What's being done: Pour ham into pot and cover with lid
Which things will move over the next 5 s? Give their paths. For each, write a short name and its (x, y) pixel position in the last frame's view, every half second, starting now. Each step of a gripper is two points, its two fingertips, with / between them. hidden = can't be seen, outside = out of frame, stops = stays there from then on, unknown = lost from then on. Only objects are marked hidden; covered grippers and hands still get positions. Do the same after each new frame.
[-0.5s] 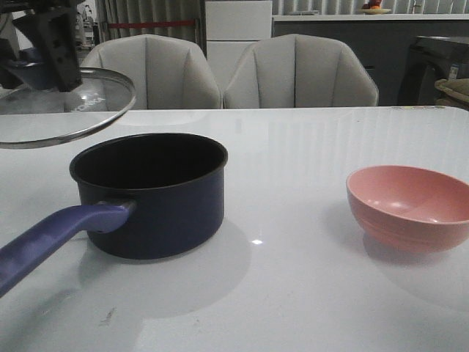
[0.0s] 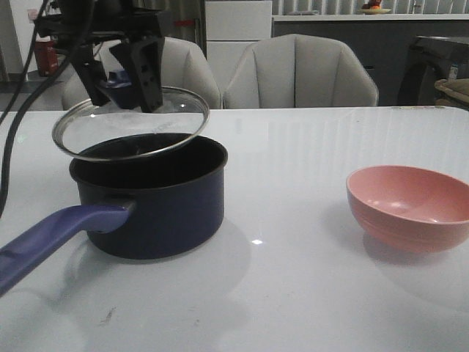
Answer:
glass lid with blue knob: (131, 121) (136, 131) (140, 141) (144, 149) (146, 152) stops
robot's left gripper: (133, 88)/(165, 89) (152, 98)/(184, 99) (151, 107)/(184, 108) (155, 119)/(187, 119) (154, 121)/(195, 120) (138, 70)/(181, 67) outside/(15, 38) outside outside stops

